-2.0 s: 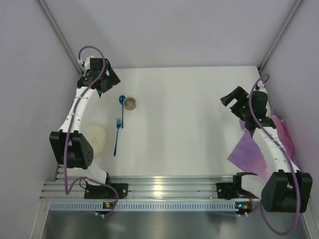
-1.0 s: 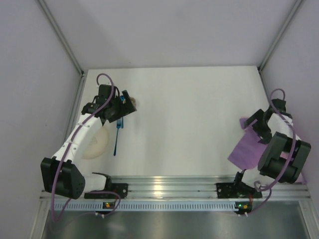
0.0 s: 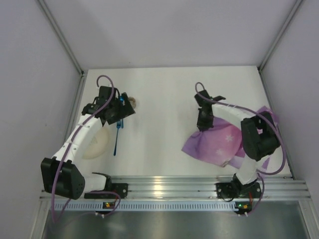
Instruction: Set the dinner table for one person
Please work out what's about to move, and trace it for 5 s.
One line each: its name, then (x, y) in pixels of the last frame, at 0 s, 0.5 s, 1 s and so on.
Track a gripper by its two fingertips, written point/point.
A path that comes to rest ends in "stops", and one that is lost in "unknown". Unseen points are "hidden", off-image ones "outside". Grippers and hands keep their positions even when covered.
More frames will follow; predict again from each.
purple printed placemat: (232, 139) (195, 136) (188, 136) (186, 136) (185, 136) (184, 133) (180, 137) stops
small beige cup: (130, 104) (130, 104) (130, 104) (129, 103) (129, 103) (129, 103) (129, 103) (129, 103) (129, 103) (128, 102) (125, 95)
robot's left gripper: (120, 119)/(134, 112) (120, 124)/(134, 118) (136, 134)/(151, 131) (143, 135)/(150, 134) (146, 134)/(146, 134) (132, 132)/(132, 132) (120, 138)/(133, 133) (115, 119)/(129, 112) (120, 106)/(132, 100) (122, 106)/(124, 105) (120, 99)/(121, 99)
robot's right gripper: (201, 131)/(202, 131) (153, 128)/(171, 128) (214, 137)/(232, 144) (226, 139)/(242, 147) (227, 143)/(227, 143) (234, 131)/(234, 131) (228, 129)/(245, 135) (221, 124)/(238, 130) (215, 126)/(233, 131) (214, 126)/(232, 131) (214, 123)/(231, 129)

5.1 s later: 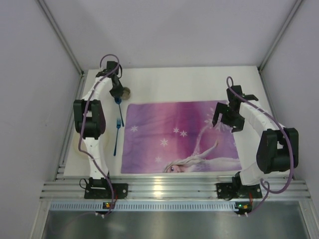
small beige cup: (125, 93) (165, 90) (210, 106) (216, 117) stops
blue spoon: (120, 110) (120, 110) (120, 110) (120, 110) (120, 110) (120, 110) (120, 108) (125, 103) (175, 105) (200, 135) (203, 136)
robot's left gripper: (120, 96)/(120, 96) (171, 95)/(171, 95) (207, 107)/(207, 107) (206, 112)/(219, 112) (128, 85)/(139, 79) (114, 111)/(121, 108) (119, 105)/(119, 105) (120, 95)/(120, 95) (181, 103)/(181, 103) (199, 129)/(201, 128) (164, 122)/(175, 120)
robot's right gripper: (214, 126)/(231, 131) (220, 120)/(238, 128) (225, 128)/(243, 137) (227, 133)/(246, 141) (224, 132)/(242, 139) (220, 130)/(238, 137) (219, 129)/(237, 136) (219, 127)/(236, 134) (220, 125)/(238, 132) (222, 132)/(241, 139) (223, 133)/(241, 139)

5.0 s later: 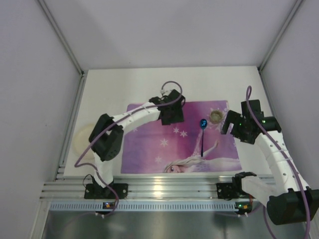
cream plate: (92, 141) (92, 141) (91, 141) (90, 139) (139, 120) (172, 134) (176, 140) stops
robot's left gripper: (170, 124)/(181, 121) (114, 129)/(123, 126) (104, 132)/(111, 129) (105, 133)/(105, 133) (159, 114)/(159, 114) (190, 136)/(190, 136) (187, 147)/(201, 150) (128, 116)/(142, 112) (109, 130)/(119, 127) (116, 132)/(119, 131) (121, 125)/(121, 125)

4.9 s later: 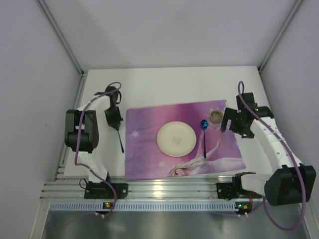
purple printed placemat: (182, 140) (182, 140) (182, 140) (182, 140) (181, 139) (178, 135) (176, 131) stops
small beige cup: (216, 117) (216, 117) (216, 117) (216, 117) (216, 117) (214, 114) (212, 111) stops
blue spoon: (204, 137) (204, 137) (204, 137) (204, 137) (204, 137) (200, 133) (198, 131) stops
cream plate: (176, 139) (176, 139) (179, 139) (179, 139) (178, 138) (174, 133) (172, 130) stops
blue fork: (119, 134) (149, 141) (152, 145) (153, 145) (152, 143) (149, 138) (147, 134) stops
robot's left gripper: (118, 129)/(118, 129) (148, 131)/(148, 131) (143, 137)/(157, 135) (123, 121)/(135, 119) (128, 118)/(134, 117) (131, 114)/(133, 113) (127, 108)/(132, 107) (106, 94)/(122, 89) (98, 123)/(114, 119) (104, 119)/(120, 116) (104, 116)/(120, 114)
robot's right gripper: (223, 131)/(242, 136) (222, 130)/(241, 135) (223, 129)/(242, 135) (222, 112)/(240, 117) (220, 107)/(234, 112) (224, 108)/(224, 108) (218, 101)/(223, 104) (222, 83)/(236, 90) (216, 110)/(232, 116) (218, 109)/(234, 114) (223, 119)/(241, 122)

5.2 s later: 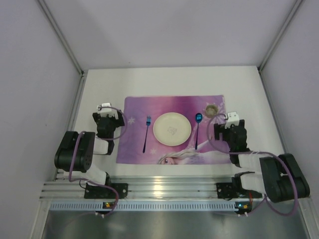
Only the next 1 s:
robot's right gripper: (218, 128)/(235, 125) (220, 113)/(238, 112) (221, 112)/(238, 111)

